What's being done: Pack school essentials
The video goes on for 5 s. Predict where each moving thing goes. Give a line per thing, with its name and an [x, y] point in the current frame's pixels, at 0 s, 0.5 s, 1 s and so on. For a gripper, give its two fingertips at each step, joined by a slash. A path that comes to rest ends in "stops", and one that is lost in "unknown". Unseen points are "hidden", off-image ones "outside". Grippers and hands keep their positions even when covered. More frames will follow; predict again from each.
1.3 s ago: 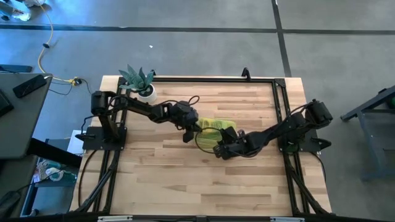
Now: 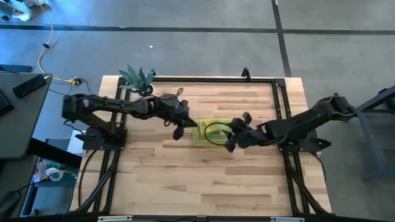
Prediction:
robot's left gripper: [197, 126]/[197, 126] [185, 120]/[185, 120] [171, 122]/[171, 123] [161, 118]/[161, 118] [161, 120]/[161, 120] [160, 121]/[160, 121] [156, 118]/[156, 118] stops
robot's right gripper: [222, 131]/[225, 126] [231, 120]/[233, 113] [238, 122]/[240, 116] [249, 113]/[251, 107] [244, 124]/[245, 118] [246, 117]/[248, 112] [251, 118]/[253, 112] [250, 123]/[251, 118] stops

